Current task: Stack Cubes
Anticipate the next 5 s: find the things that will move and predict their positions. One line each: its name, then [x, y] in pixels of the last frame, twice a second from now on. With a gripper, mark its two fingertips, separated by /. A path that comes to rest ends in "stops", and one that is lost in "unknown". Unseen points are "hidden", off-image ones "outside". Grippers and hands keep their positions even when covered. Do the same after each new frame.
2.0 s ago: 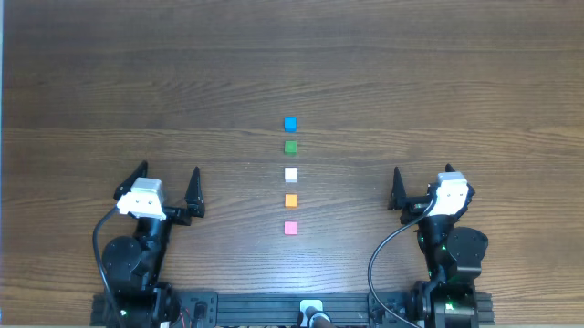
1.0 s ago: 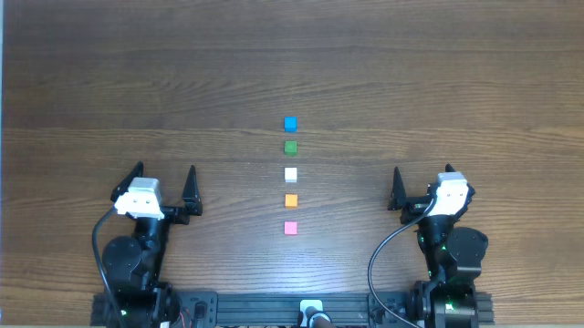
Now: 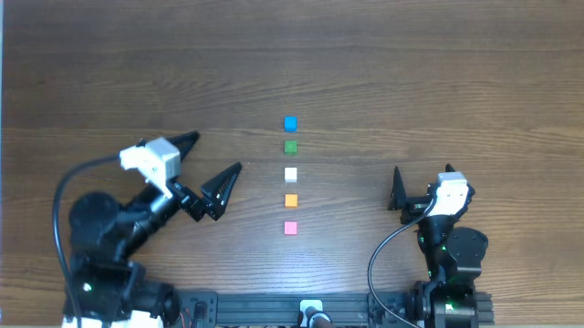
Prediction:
robot's left gripper: [200, 134]/[239, 163] [261, 125]/[295, 148] [283, 187]/[328, 191] [275, 224]/[318, 218] [275, 226]/[315, 220] [276, 223]/[314, 223] [278, 225]/[311, 227] [280, 228]/[301, 230] [284, 228]/[300, 229] [288, 228]/[296, 229] [299, 206]/[308, 206]

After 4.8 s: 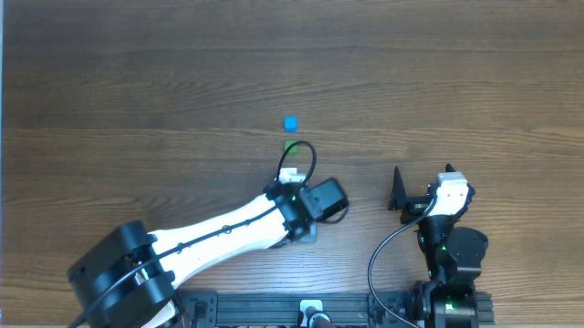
robot's left gripper: [286, 226]/[295, 226] [292, 178]/[301, 177] [288, 174]/[296, 173] [288, 175]/[297, 174] [288, 171]/[297, 170] [288, 170]/[296, 170] [287, 171]/[296, 170] [288, 171]/[296, 171] [285, 171]/[300, 170] [273, 169]/[314, 168] [246, 123]/[292, 112]

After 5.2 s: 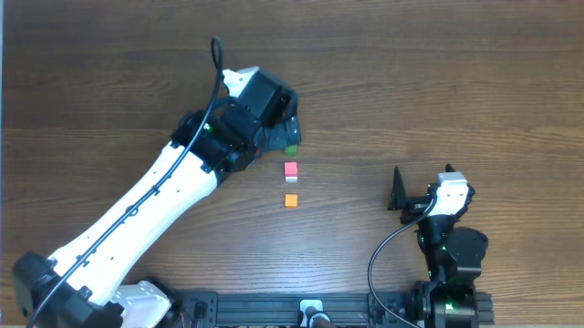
robot's left gripper: [244, 132]/[290, 124] [265, 199]/[309, 197] [273, 211]/[311, 208] [279, 207]/[309, 205] [286, 204]/[301, 203] [288, 203]/[297, 203] [291, 195]/[300, 195] [294, 158]/[304, 157] [294, 165]/[303, 164] [289, 169]/[299, 168] [289, 170]/[298, 169]

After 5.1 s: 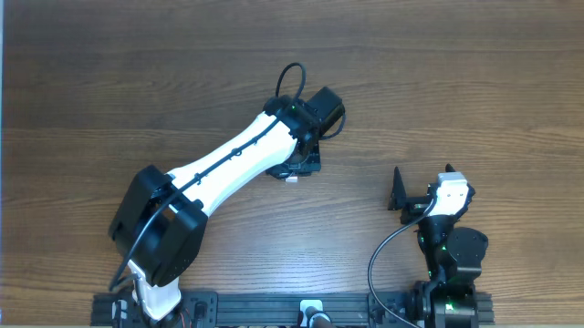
robot's left gripper: [289, 170]/[298, 169] [289, 169]/[298, 169] [288, 168]/[297, 168] [288, 168]/[297, 168] [288, 168]/[297, 168] [279, 169]/[307, 167] [272, 127]/[310, 117] [199, 55]/[244, 41] [94, 51]/[147, 40] [104, 138]/[154, 138] [156, 152]/[199, 164]

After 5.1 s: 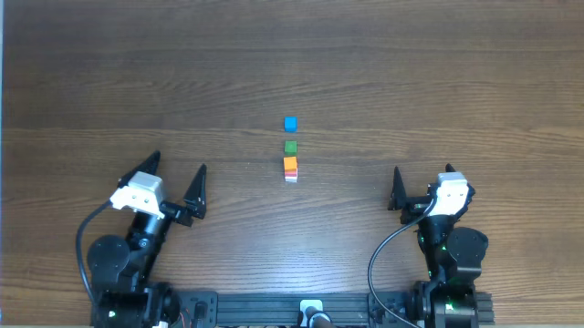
robot's right gripper: [397, 168]/[445, 165] [398, 168]/[445, 165] [398, 168]/[445, 165] [398, 168]/[445, 165] [381, 170]/[427, 156] [389, 142]/[449, 109] [314, 100]/[361, 80] [269, 136]/[310, 126] [268, 146]/[309, 142] [274, 144]/[312, 142] [283, 142]/[306, 141]

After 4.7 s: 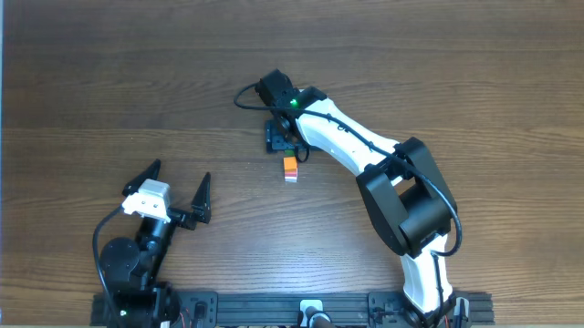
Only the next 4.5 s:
robot's right gripper: [279, 142]/[310, 141] [284, 142]/[305, 141] [287, 143]/[299, 143] [290, 143]/[294, 143] [290, 143]/[294, 143] [285, 131]/[290, 130] [292, 134]/[297, 133] [289, 154]/[294, 154] stops

